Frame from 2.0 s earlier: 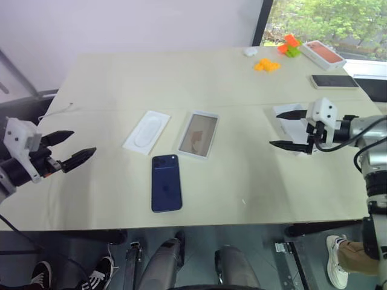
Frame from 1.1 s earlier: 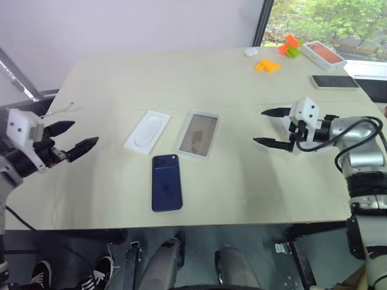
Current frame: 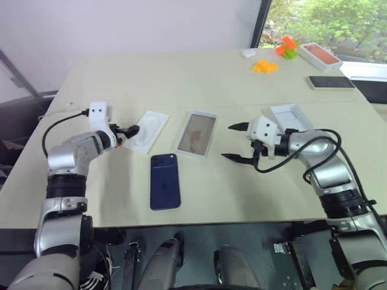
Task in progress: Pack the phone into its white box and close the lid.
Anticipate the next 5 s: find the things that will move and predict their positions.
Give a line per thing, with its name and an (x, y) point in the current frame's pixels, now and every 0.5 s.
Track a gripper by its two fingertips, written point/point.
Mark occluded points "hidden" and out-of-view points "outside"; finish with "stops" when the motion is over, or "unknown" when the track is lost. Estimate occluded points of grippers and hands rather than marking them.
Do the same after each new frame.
white molded insert tray: (147, 132) (147, 132) (150, 131) (150, 130) (153, 127) (165, 123) (188, 122) (196, 130) (202, 131) stops
left gripper: (129, 134)/(140, 127) (140, 137)/(152, 130) (142, 137)/(144, 132) (141, 135)/(142, 132) (143, 128)/(145, 126) (155, 123)/(157, 121) (178, 122)/(180, 119) (187, 130)/(188, 127) (192, 131)/(194, 128) (195, 133)/(201, 128) (190, 128)/(202, 123)
right gripper: (227, 127)/(221, 154) (227, 129)/(218, 154) (227, 127)/(218, 152) (227, 127)/(218, 152) (227, 126)/(218, 151) (227, 122)/(218, 147) (232, 123)/(223, 148) stops

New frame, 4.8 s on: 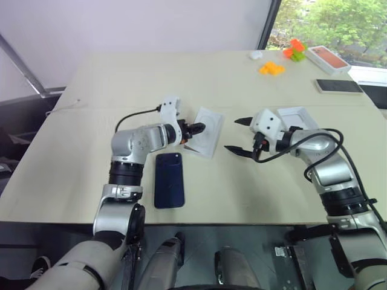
left gripper: (193, 131)/(206, 126) (185, 124)/(197, 119) (163, 123)/(176, 125) (156, 123)/(169, 127) (158, 121)/(171, 125) (156, 121)/(169, 126) (149, 129)/(160, 136) (139, 141)/(149, 152) (137, 142)/(148, 154) (130, 149)/(141, 159) (135, 172)/(143, 175)
right gripper: (234, 121)/(224, 146) (232, 121)/(223, 146) (213, 118)/(207, 130) (204, 127)/(200, 134) (204, 135)/(199, 142) (203, 134)/(198, 142) (196, 130)/(191, 139) (193, 130)/(186, 149) (189, 127)/(181, 151) (187, 131)/(181, 156) (184, 158)/(186, 168)

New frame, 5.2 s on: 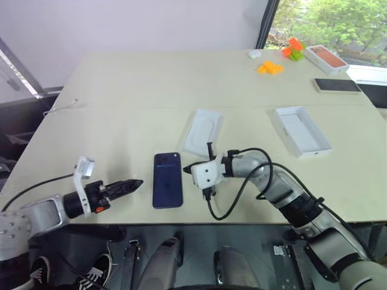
dark blue phone: (167, 181) (167, 181) (167, 181) (167, 181) (166, 181) (164, 179) (163, 179) (161, 182) (153, 174) (140, 165) (140, 163)
left gripper: (137, 182)/(144, 181) (152, 184)/(163, 178) (155, 181)/(167, 174) (157, 179)/(170, 173) (157, 179)/(167, 173) (158, 176)/(169, 169) (167, 175)/(177, 170) (165, 180)/(171, 178) (155, 175)/(159, 172) (143, 167)/(146, 163) (142, 165)/(145, 161)
right gripper: (183, 169)/(187, 173) (184, 171)/(189, 176) (184, 170)/(189, 175) (181, 172)/(186, 177) (178, 172)/(183, 177) (178, 172)/(183, 176) (173, 174)/(179, 178) (172, 174)/(179, 179) (175, 159)/(176, 174) (181, 142)/(175, 168) (195, 153)/(187, 167)

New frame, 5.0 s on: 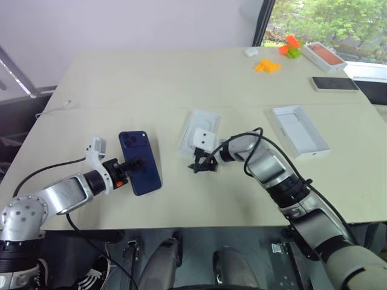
white molded insert tray: (201, 133) (199, 134) (216, 155) (220, 155) (223, 155) (225, 155) (226, 155) (226, 155) (226, 155) (221, 155) (215, 155)
white box base with brown interior: (201, 134) (199, 134) (216, 156) (220, 156) (223, 156) (225, 156) (226, 156) (226, 156) (226, 156) (221, 156) (215, 156)
dark blue phone: (140, 163) (141, 159) (141, 158) (144, 157) (147, 156) (195, 144) (220, 149) (223, 150) (224, 153) (220, 153) (215, 153)
left gripper: (142, 165)/(145, 161) (145, 161)/(148, 158) (144, 161)/(147, 158) (146, 161)/(149, 158) (149, 160)/(152, 157) (198, 147)/(201, 144) (221, 151)/(224, 149) (223, 151)/(226, 149) (221, 151)/(243, 144) (214, 151)/(235, 145) (207, 150)/(226, 146)
right gripper: (195, 153)/(187, 167) (195, 150)/(192, 157) (217, 175)/(216, 183) (219, 172)/(219, 188) (222, 170)/(221, 193) (244, 144)/(240, 166) (259, 134)/(253, 161) (259, 132)/(252, 158) (258, 130)/(250, 157) (255, 130)/(248, 157) (252, 130)/(245, 156)

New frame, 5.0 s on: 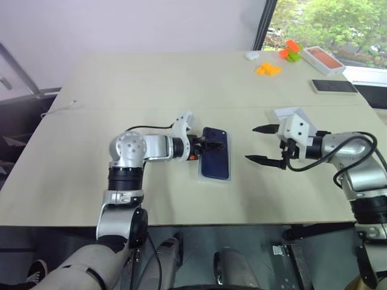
left gripper: (207, 150)/(226, 146) (203, 148)/(219, 142) (203, 145)/(215, 138) (205, 144)/(215, 137) (204, 144)/(214, 136) (203, 144)/(212, 136) (202, 145)/(211, 136) (201, 146)/(209, 139) (199, 150)/(207, 143) (196, 153)/(203, 147) (191, 155)/(196, 151)
right gripper: (252, 130)/(245, 156) (242, 131)/(238, 150) (232, 132)/(231, 143) (223, 135)/(224, 138) (221, 139)/(222, 143) (219, 144)/(220, 148) (216, 147)/(217, 151) (210, 142)/(212, 146) (214, 145)/(215, 147) (224, 145)/(225, 147) (239, 152)/(240, 154)

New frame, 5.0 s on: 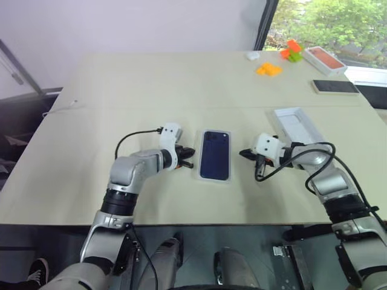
white box base with brown interior: (215, 156) (233, 157) (247, 158) (261, 159) stops
dark blue phone: (215, 155) (232, 156) (246, 157) (260, 158) stops
white box lid: (301, 130) (301, 130) (301, 130) (301, 130) (301, 130) (301, 130) (300, 130) (291, 122) (272, 106) (231, 107) (215, 138)
left gripper: (191, 155)/(196, 151) (211, 158)/(215, 155) (225, 158)/(229, 157) (238, 159)/(242, 158) (240, 153)/(245, 152) (219, 134)/(229, 139) (188, 124)/(200, 141) (173, 129)/(183, 152) (167, 127)/(179, 151) (167, 125)/(180, 146) (172, 126)/(187, 145)
right gripper: (239, 152)/(240, 154) (247, 150)/(249, 153) (261, 151)/(263, 154) (275, 152)/(277, 155) (282, 146)/(284, 149) (285, 129)/(282, 134) (286, 121)/(275, 133) (278, 119)/(270, 134) (264, 105)/(258, 117) (225, 111)/(229, 114) (210, 139)/(214, 142)

